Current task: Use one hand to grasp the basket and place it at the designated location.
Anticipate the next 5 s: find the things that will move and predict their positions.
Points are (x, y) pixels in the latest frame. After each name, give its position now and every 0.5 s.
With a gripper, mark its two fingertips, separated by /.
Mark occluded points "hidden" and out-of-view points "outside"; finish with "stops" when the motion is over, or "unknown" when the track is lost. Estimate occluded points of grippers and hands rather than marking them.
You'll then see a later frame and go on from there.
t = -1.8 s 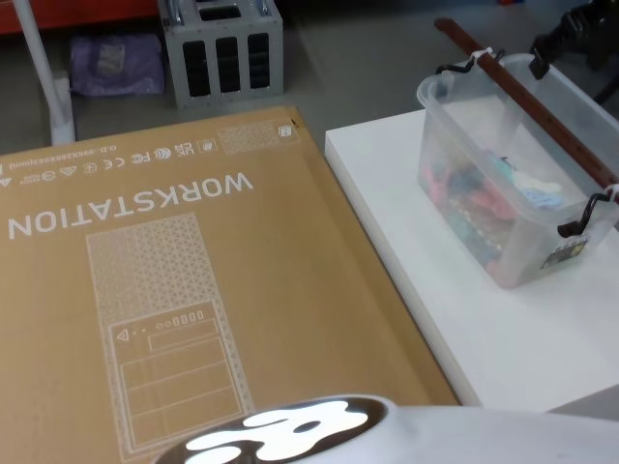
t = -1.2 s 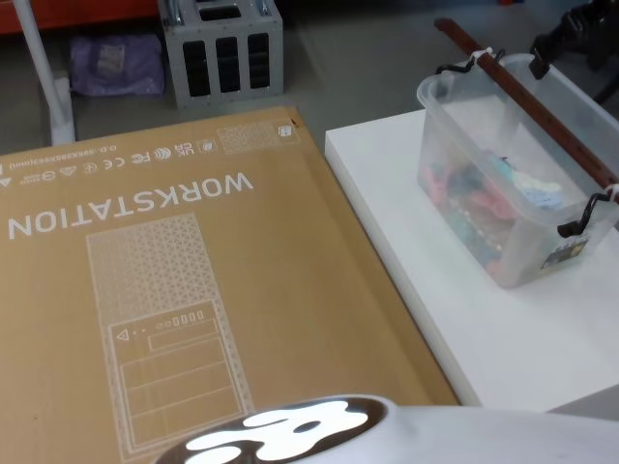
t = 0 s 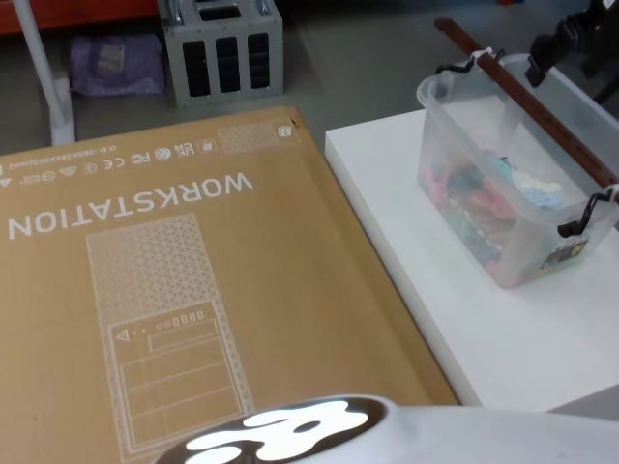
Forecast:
clear plastic basket with wooden handle: (522, 166) (522, 166) (522, 166) (522, 166) (522, 166) (522, 166) (523, 165) (524, 155) (525, 140) (524, 119) (518, 98)
black robot gripper: (533, 80)/(589, 72) (529, 99)/(584, 91) (526, 119)/(582, 110) (520, 142)/(574, 132) (521, 143)/(572, 132) (529, 142)/(563, 131) (537, 140)/(557, 131) (540, 127)/(558, 119) (544, 107)/(562, 100) (547, 84)/(564, 76) (545, 60)/(562, 52)

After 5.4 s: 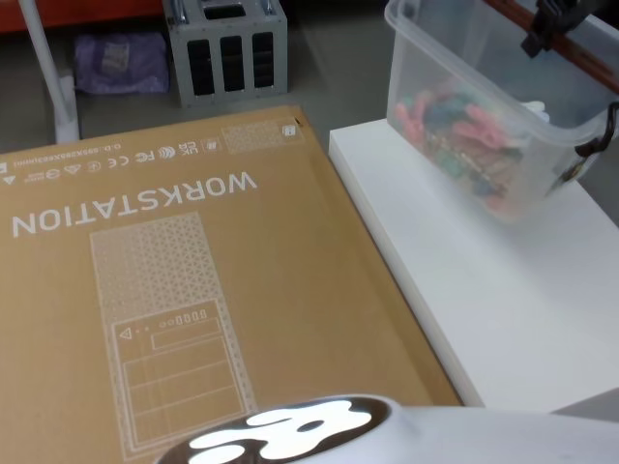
clear plastic basket with wooden handle: (502, 93) (469, 105) (436, 117) (411, 127) (393, 145) (374, 159) (353, 163) (336, 168) (319, 185) (301, 203) (283, 225)
black robot gripper: (529, 50)/(545, 42) (490, 66)/(504, 56) (452, 82)/(463, 70) (428, 92)/(439, 79) (411, 112)/(420, 98) (392, 130)/(399, 114) (372, 134)/(379, 119) (357, 139)/(363, 123) (340, 156)/(344, 140) (323, 174)/(325, 157) (305, 195)/(306, 176)

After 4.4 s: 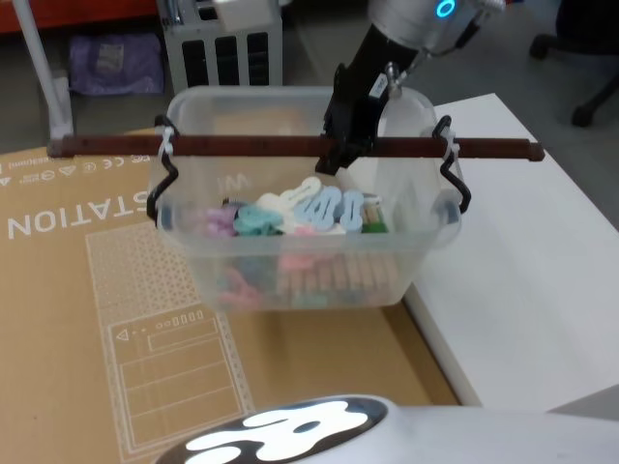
clear plastic basket with wooden handle: (305, 198) (287, 221) (269, 243) (258, 256) (249, 266) (255, 280) (264, 293) (270, 303) stops
black robot gripper: (326, 170)/(329, 153) (309, 191)/(309, 173) (292, 212)/(290, 192) (282, 227)/(279, 207) (273, 240)/(270, 220) (275, 257)/(272, 237) (283, 271)/(280, 251) (292, 281)/(287, 258) (299, 289)/(289, 256) (305, 295)/(289, 249) (303, 288)/(282, 227)

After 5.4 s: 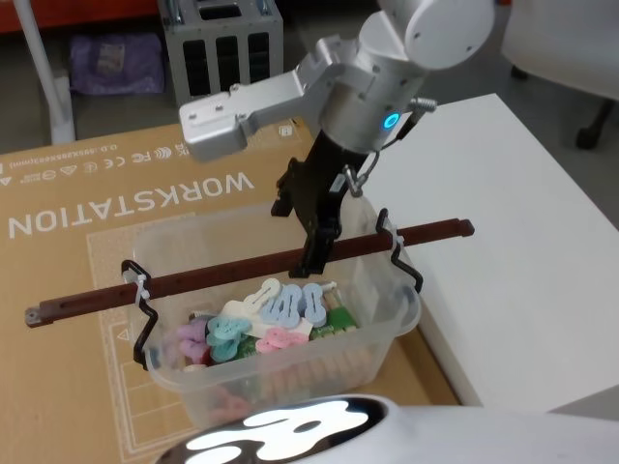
black robot gripper: (300, 275)/(280, 213) (301, 245)/(285, 183) (306, 218)/(291, 157) (307, 203)/(293, 140) (305, 205)/(292, 143) (304, 212)/(290, 150) (305, 243)/(288, 180) (307, 258)/(289, 195) (309, 273)/(290, 211) (311, 287)/(292, 225) (314, 295)/(295, 234)

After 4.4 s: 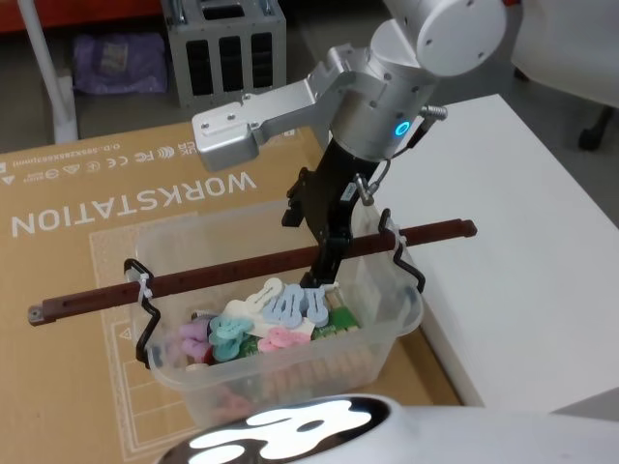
clear plastic basket with wooden handle: (273, 306) (273, 306) (273, 306) (273, 306) (273, 306) (273, 306) (273, 302) (270, 300) (274, 284) (276, 262) (279, 233)
black robot gripper: (310, 285)/(291, 223) (314, 294)/(294, 232) (317, 302)/(297, 240) (317, 303)/(298, 243) (313, 293)/(296, 236) (309, 282)/(297, 240) (305, 271)/(300, 248) (302, 267)/(298, 248) (298, 251)/(295, 231) (296, 226)/(295, 208) (297, 195)/(298, 177)

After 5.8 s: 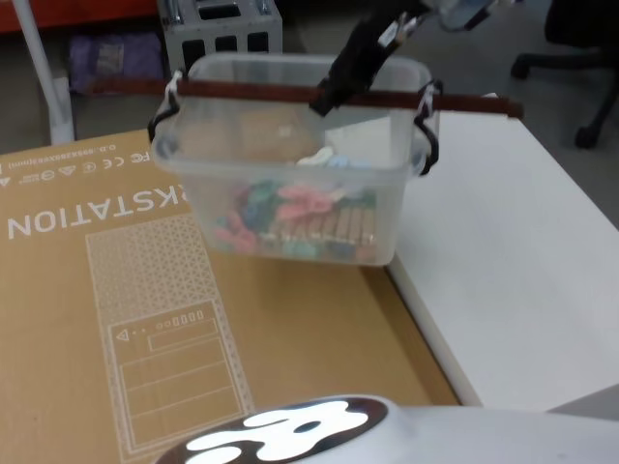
clear plastic basket with wooden handle: (297, 157) (316, 130) (342, 107) (379, 91) (407, 81) (431, 74) (466, 69) (500, 67) (511, 71) (514, 82) (517, 97)
black robot gripper: (318, 111)/(324, 97) (337, 79)/(344, 66) (361, 50)/(369, 37) (395, 29)/(405, 17) (420, 17)/(431, 6) (443, 11)/(455, 1) (480, 6)/(492, 0) (515, 5)/(529, 0) (525, 10)/(539, 2) (528, 19)/(542, 11) (529, 32)/(544, 24)

